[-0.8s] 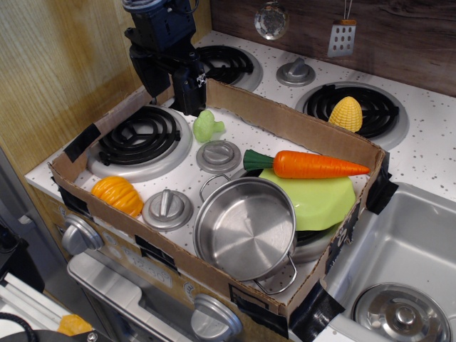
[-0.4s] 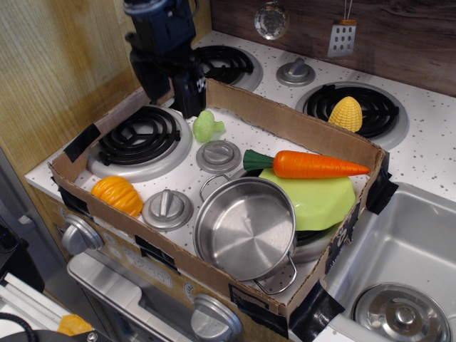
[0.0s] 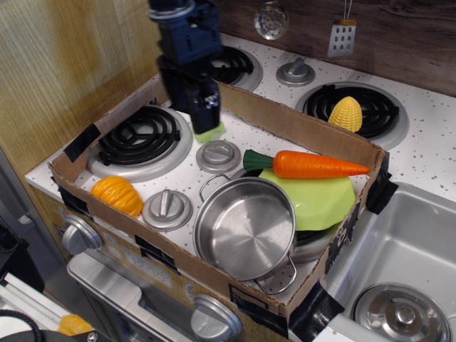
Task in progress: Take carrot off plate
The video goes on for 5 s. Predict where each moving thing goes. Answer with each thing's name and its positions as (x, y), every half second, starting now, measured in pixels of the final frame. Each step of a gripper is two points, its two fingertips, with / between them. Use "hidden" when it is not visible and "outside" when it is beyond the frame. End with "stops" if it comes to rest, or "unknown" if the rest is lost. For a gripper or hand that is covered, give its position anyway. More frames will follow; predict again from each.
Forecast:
orange toy carrot: (305, 165) (305, 165) (306, 164) (309, 162) (311, 160) (300, 152) (280, 140) (222, 111) (176, 103) (146, 115) (131, 131)
steel pot: (245, 230) (245, 230) (245, 230) (245, 230) (246, 231) (242, 229) (237, 226) stops
black robot gripper: (204, 131)/(182, 109) (233, 146)/(222, 120) (255, 159)/(251, 131) (267, 168)/(263, 144) (278, 177)/(276, 156) (271, 174)/(269, 154) (251, 162)/(249, 143) (199, 134)/(190, 117) (161, 129)/(145, 113) (136, 144)/(117, 127) (129, 161)/(103, 142)

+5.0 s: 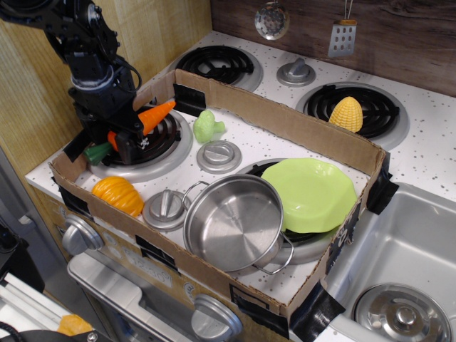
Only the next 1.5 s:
black robot gripper: (129, 161)/(103, 142) (140, 142)/(112, 120) (146, 133)/(117, 109) (147, 130)/(118, 106)

